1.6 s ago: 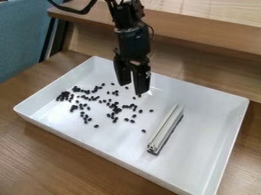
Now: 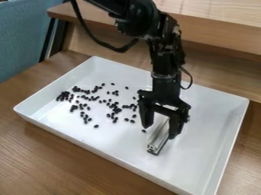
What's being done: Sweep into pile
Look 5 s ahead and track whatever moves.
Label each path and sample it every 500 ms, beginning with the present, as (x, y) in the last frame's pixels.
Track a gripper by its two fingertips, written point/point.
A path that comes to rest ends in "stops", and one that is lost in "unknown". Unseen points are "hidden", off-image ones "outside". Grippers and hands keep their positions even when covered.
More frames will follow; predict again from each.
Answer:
silver aluminum bar: (166, 129) (166, 128) (165, 128) (161, 126) (155, 123) (136, 115) (114, 110) (98, 102) (90, 96) (87, 92) (87, 92)
black beans: (99, 103) (99, 103) (99, 103) (99, 103) (99, 103) (97, 103) (91, 100) (84, 97) (80, 94) (78, 93) (77, 93)
black robot gripper: (147, 127)/(173, 138) (151, 134)/(170, 143) (153, 133)/(167, 141) (149, 131)/(161, 139) (144, 127)/(155, 136) (125, 119)/(136, 127) (104, 113)/(115, 121) (89, 105)/(97, 114) (81, 98)/(88, 107) (77, 94)/(86, 104) (73, 90)/(88, 104)

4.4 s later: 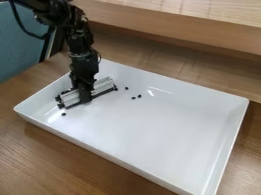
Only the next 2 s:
black robot gripper: (79, 94)/(86, 103) (73, 91)/(88, 105) (74, 85)/(89, 97) (75, 79)/(90, 88) (75, 72)/(91, 79)

